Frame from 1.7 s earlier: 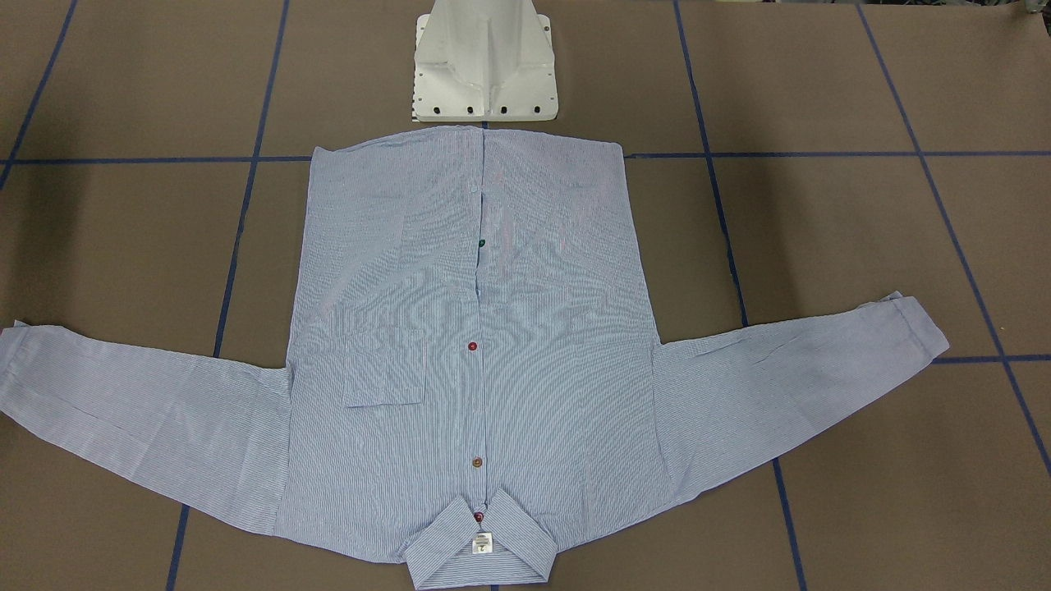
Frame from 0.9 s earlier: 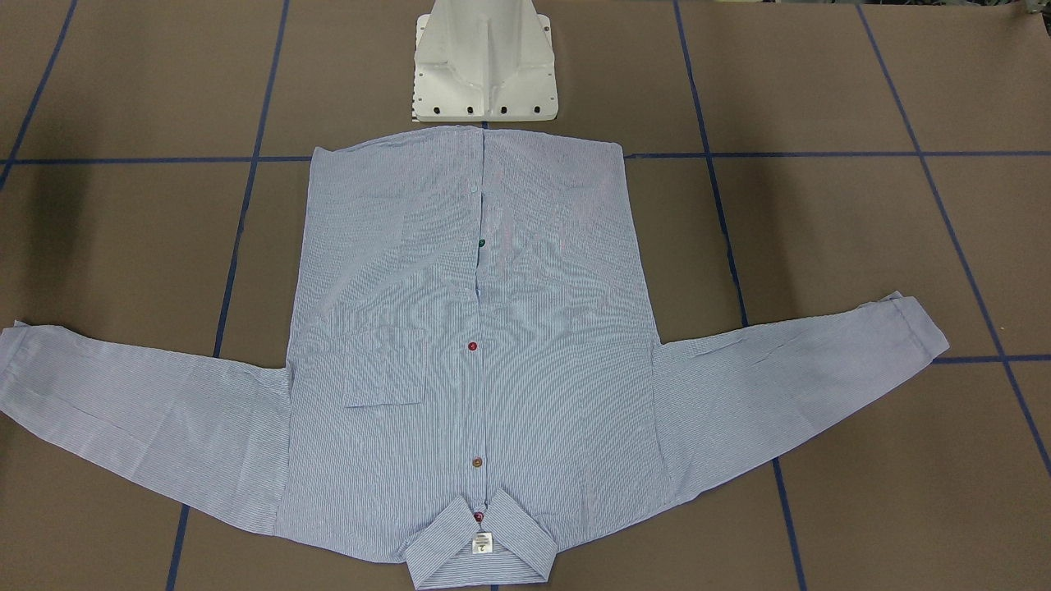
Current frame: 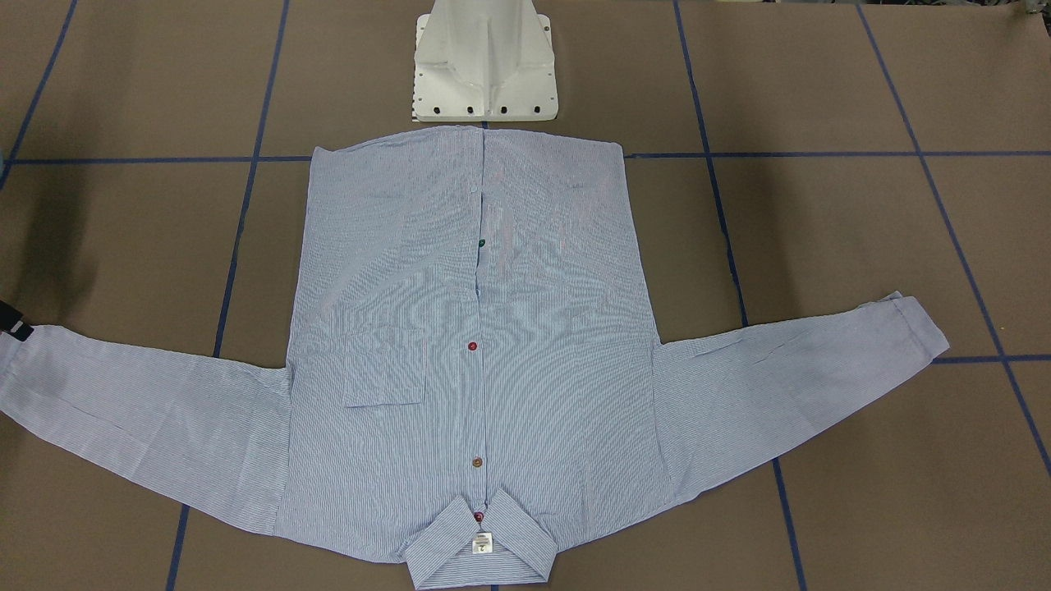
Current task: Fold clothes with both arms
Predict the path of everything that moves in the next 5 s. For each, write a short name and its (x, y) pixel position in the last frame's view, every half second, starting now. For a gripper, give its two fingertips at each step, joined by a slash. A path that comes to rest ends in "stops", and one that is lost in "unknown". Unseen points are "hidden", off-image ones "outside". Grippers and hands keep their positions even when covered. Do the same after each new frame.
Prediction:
blue striped shirt: (466, 361) (466, 361) (466, 361) (472, 361) (490, 361) (508, 361) (525, 360) stops
robot's left gripper: outside outside outside outside outside outside outside outside outside/(1011, 273) (1018, 306)/(967, 302) (947, 307)/(907, 308)
robot's right gripper: (26, 335)/outside (32, 339)/outside (22, 335)/(17, 333) (30, 336)/(29, 335) (130, 367)/(130, 367) (371, 382)/(371, 382) (536, 377)/(536, 377) (567, 372)/(561, 371) (612, 360)/(566, 351) (588, 349)/(528, 338) (520, 345)/(464, 335)

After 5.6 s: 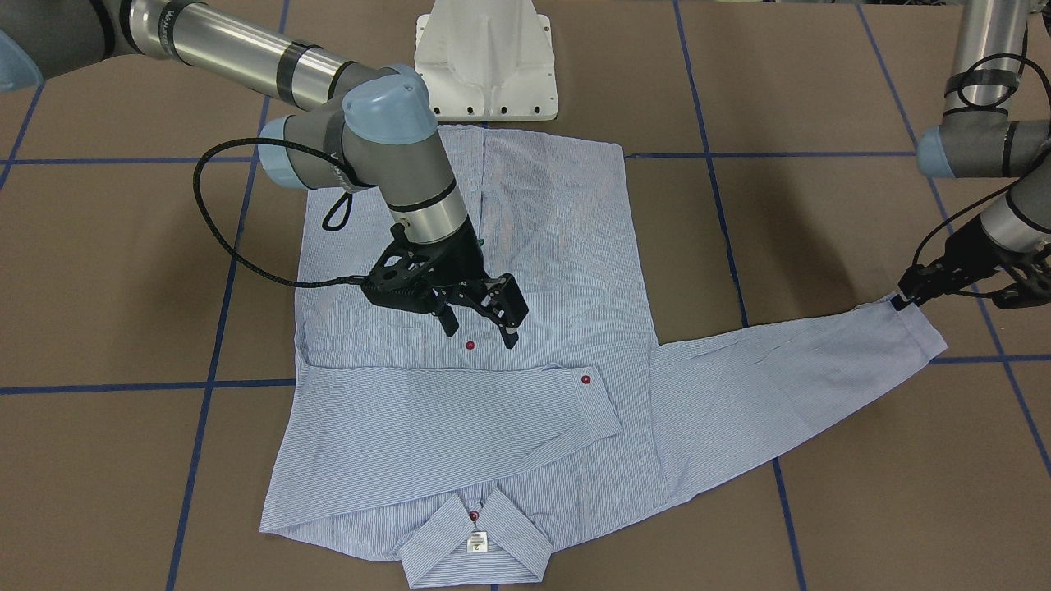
blue striped shirt: (525, 360) (513, 358) (500, 357) (488, 356) (480, 355) (472, 354) stops
robot's left gripper: (910, 305)/(891, 306) (885, 301)/(885, 301) (803, 333)/(802, 333) (597, 350)/(597, 350) (455, 345)/(454, 345) (397, 333)/(385, 331) (404, 293)/(350, 281) (518, 211)/(473, 196) (587, 194)/(547, 182) (615, 200)/(574, 189) (616, 200)/(573, 189)
robot's right gripper: (511, 346)/(456, 335) (505, 349)/(450, 337) (415, 353)/(360, 343) (296, 350)/(242, 340) (233, 351)/(179, 340) (208, 351)/(153, 340) (227, 339)/(174, 330) (330, 264)/(286, 254) (366, 181)/(324, 168) (359, 166)/(320, 148) (347, 164)/(312, 145)

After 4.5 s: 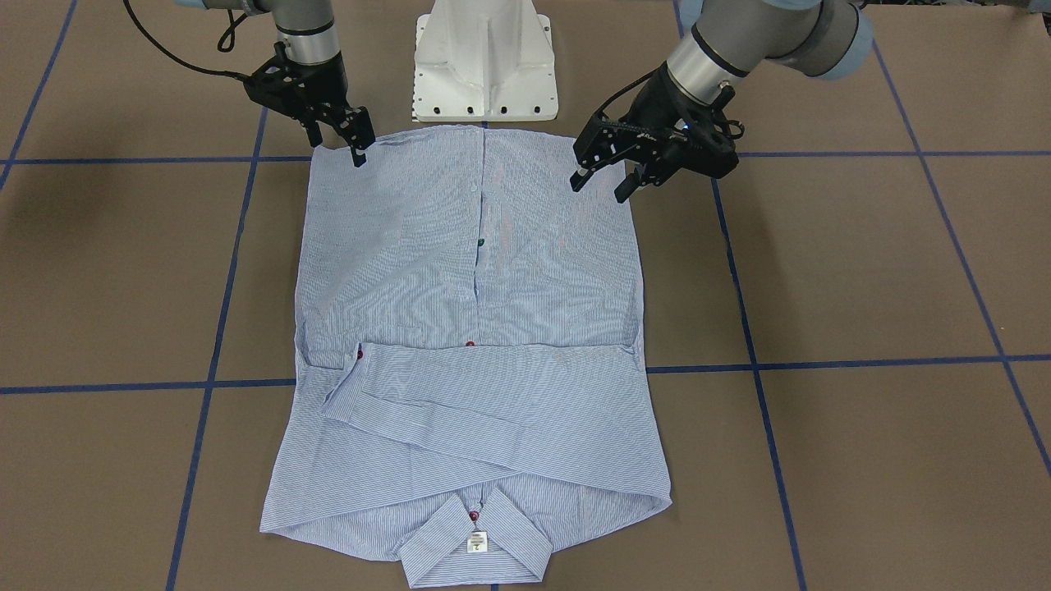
robot's left gripper: (615, 200)/(574, 189) (616, 200)/(573, 189) (614, 199)/(571, 187) (614, 200)/(571, 188) (614, 199)/(571, 187) (617, 196)/(575, 185) (635, 183)/(597, 182) (625, 152)/(590, 156) (630, 147)/(597, 153) stops
robot's right gripper: (360, 166)/(320, 148) (348, 164)/(313, 144) (342, 164)/(312, 147) (337, 164)/(312, 149) (331, 159)/(320, 152) (324, 150)/(323, 149) (326, 133)/(325, 133) stops

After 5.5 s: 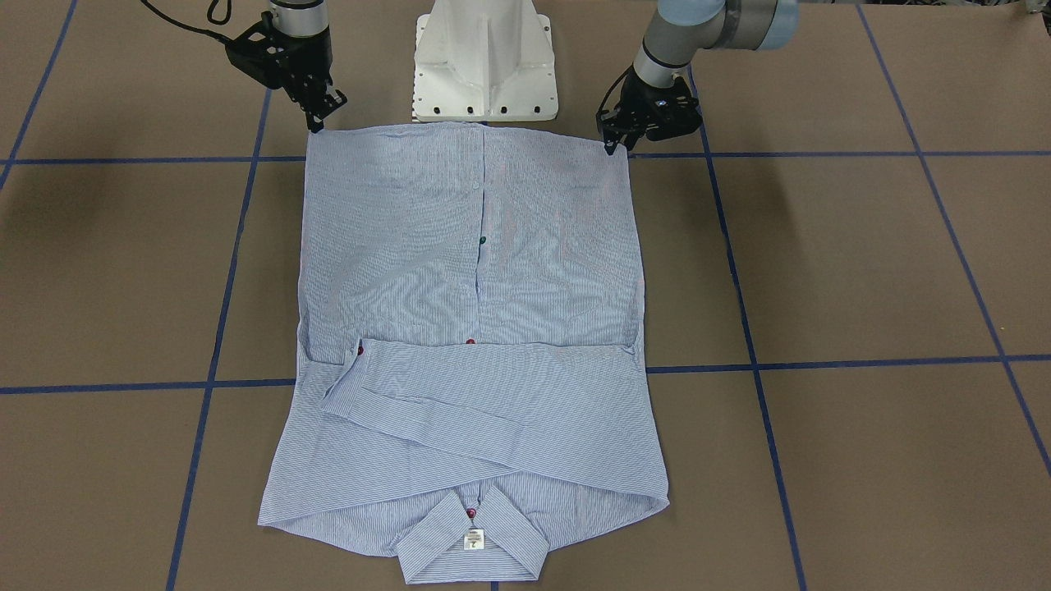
blue striped shirt: (466, 350) (468, 346) (470, 343) (471, 335) (471, 331) (471, 341) (471, 351) (471, 372) (471, 398) (471, 417) (471, 420)
robot's left gripper: (625, 149)/(606, 153) (619, 151)/(618, 151) (620, 123)/(620, 123) (628, 112)/(628, 112) (628, 136)/(628, 136) (656, 159)/(655, 160) (669, 171)/(669, 171) (667, 231)/(667, 231) (669, 312)/(669, 312) (675, 381)/(675, 381) (688, 425)/(688, 425)
robot's right gripper: (317, 131)/(317, 131) (317, 132)/(317, 131) (318, 128)/(317, 128) (312, 118)/(312, 118) (297, 134)/(297, 134) (273, 146)/(273, 146) (252, 164)/(251, 164) (252, 228)/(252, 228) (232, 309)/(232, 308) (234, 402)/(233, 401) (257, 440)/(257, 439)

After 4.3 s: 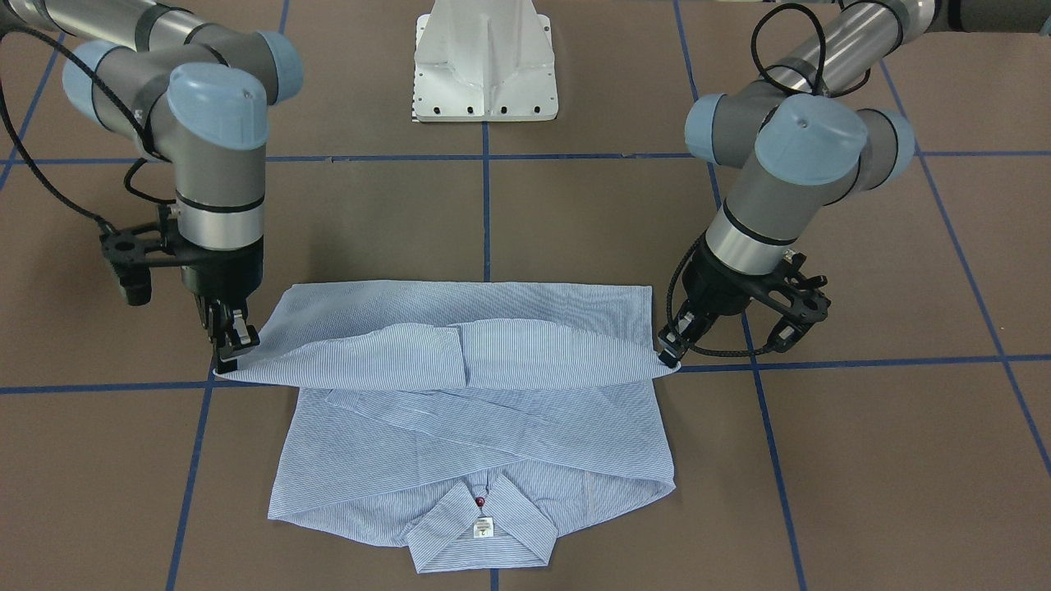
robot's left gripper: (668, 360)/(668, 361) (686, 410)/(686, 410) (686, 449)/(685, 449) (682, 472)/(681, 472) (684, 474)/(682, 476) (702, 468)/(694, 476) (715, 459)/(707, 467) (721, 455)/(713, 462) (724, 456)/(716, 463) (728, 455)/(719, 463) (733, 455)/(725, 463)
robot's right gripper: (227, 368)/(226, 367) (252, 433)/(251, 433) (255, 445)/(254, 444) (251, 450)/(250, 449) (267, 466)/(257, 452) (282, 440)/(266, 420) (285, 350)/(271, 331) (296, 331)/(283, 310) (307, 326)/(291, 303) (306, 318)/(301, 311) (305, 312)/(305, 312)

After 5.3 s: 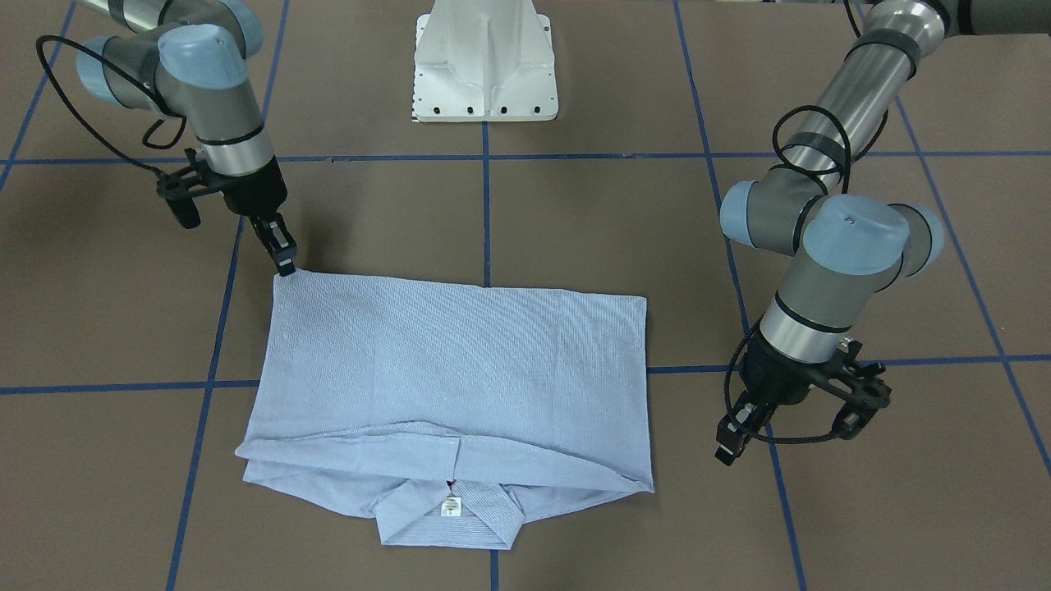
blue striped shirt: (452, 402) (426, 335) (400, 267) (392, 246) (392, 246) (393, 247) (394, 247) (396, 248) (435, 280) (484, 320) (509, 340)
robot's left gripper: (731, 453)/(723, 460) (706, 399)/(698, 404) (640, 298)/(632, 303) (590, 245)/(581, 252) (580, 230)/(564, 245) (573, 223)/(557, 238) (569, 227)/(554, 240) (568, 242)/(565, 245) (607, 288)/(607, 288) (640, 404)/(640, 404) (648, 470)/(647, 471)
robot's right gripper: (290, 273)/(290, 273) (325, 141)/(325, 141) (330, 75)/(326, 72) (344, 92)/(313, 66) (359, 165)/(325, 136) (353, 181)/(316, 151) (352, 187)/(315, 157) (349, 192)/(313, 161) (349, 194)/(313, 162) (349, 195)/(313, 164) (376, 206)/(338, 175)

